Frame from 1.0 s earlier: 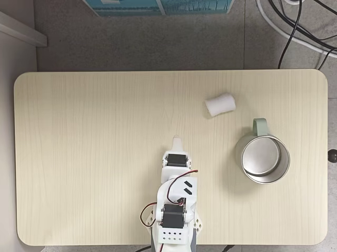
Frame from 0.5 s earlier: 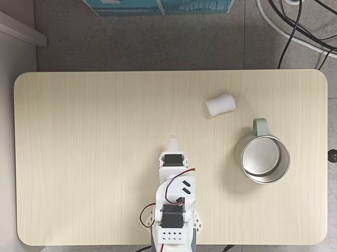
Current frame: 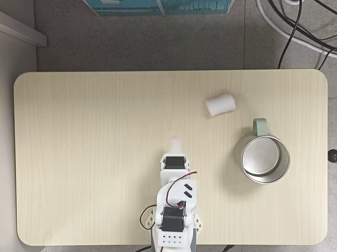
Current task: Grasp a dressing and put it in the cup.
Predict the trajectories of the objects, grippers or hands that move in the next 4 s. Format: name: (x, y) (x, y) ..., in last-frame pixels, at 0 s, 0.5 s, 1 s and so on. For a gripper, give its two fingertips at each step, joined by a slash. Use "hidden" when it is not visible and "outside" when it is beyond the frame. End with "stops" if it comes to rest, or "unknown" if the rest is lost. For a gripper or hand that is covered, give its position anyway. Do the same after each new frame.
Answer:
white gauze roll: (220, 104) (220, 104) (220, 104) (220, 104) hidden hidden hidden hidden (261, 160)
white robot gripper: (176, 136)/(175, 140) (204, 109)/(203, 119) (220, 88)/(218, 115) (221, 98)/(219, 115) (222, 104)/(221, 120) (250, 140)/(246, 154) (267, 161)/(261, 174) (272, 151)/(262, 171) (278, 137)/(262, 171)

